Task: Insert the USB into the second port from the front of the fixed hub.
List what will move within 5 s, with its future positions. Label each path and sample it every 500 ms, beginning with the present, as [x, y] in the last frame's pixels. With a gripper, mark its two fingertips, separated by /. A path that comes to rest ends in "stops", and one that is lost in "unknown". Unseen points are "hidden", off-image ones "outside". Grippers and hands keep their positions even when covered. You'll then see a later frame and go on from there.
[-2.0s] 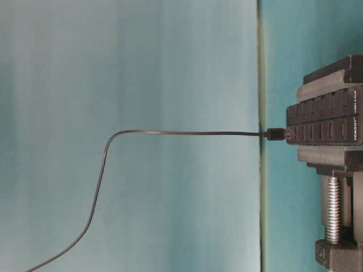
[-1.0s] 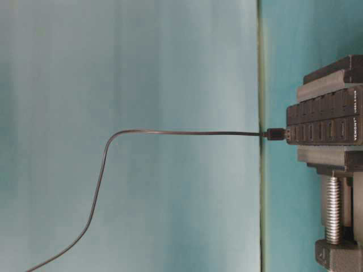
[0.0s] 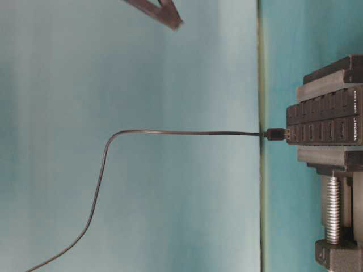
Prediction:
robot's right gripper: [177, 24]/[177, 24] [203, 77]/[203, 77] [235, 99]/[235, 99] [242, 107]/[242, 107] [252, 113]/[243, 111] [264, 133]/[245, 126] [276, 143]/[256, 135] [276, 141]/[258, 133] [274, 133]/[265, 130] [270, 136]/[264, 134] [268, 135]/[264, 134]

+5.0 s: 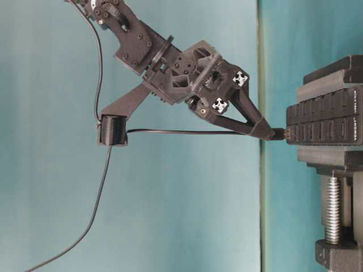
black USB plug with cable: [278, 134] [243, 138] [232, 137] [232, 136] [237, 137] [253, 137] [276, 135] [297, 133] [309, 131] [315, 129] [318, 131]
robot's right gripper: [268, 135]/[264, 134] [233, 139]/[231, 137] [218, 136]/[217, 135] [218, 135]/[216, 134] [222, 137]/[220, 136] [247, 138]/[245, 137] [276, 133]/[273, 133] [284, 133]/[280, 132] [294, 131]/[290, 130] [302, 127]/[298, 126] [307, 129]/[303, 128]

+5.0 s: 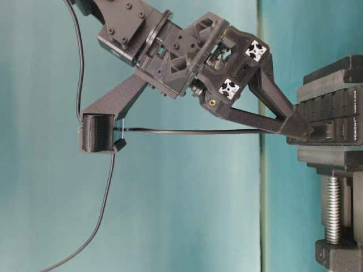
robot's right gripper: [307, 129]/[303, 128] [317, 125]/[312, 124] [326, 124]/[321, 123] [326, 124]/[319, 123] [340, 124]/[309, 121] [306, 118]/[282, 116] [224, 76]/[217, 83] [193, 40]/[192, 55] [201, 31]/[198, 48] [204, 28]/[201, 46] [203, 28]/[201, 46]

